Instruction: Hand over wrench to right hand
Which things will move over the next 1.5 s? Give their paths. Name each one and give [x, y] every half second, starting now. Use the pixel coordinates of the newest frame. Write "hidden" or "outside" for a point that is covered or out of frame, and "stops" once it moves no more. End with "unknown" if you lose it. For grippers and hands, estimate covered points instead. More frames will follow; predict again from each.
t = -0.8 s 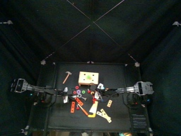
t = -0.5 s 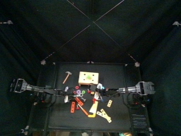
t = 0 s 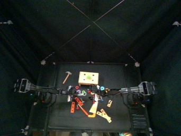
gray toy wrench: [81, 95] [82, 93] [83, 93] [84, 93]

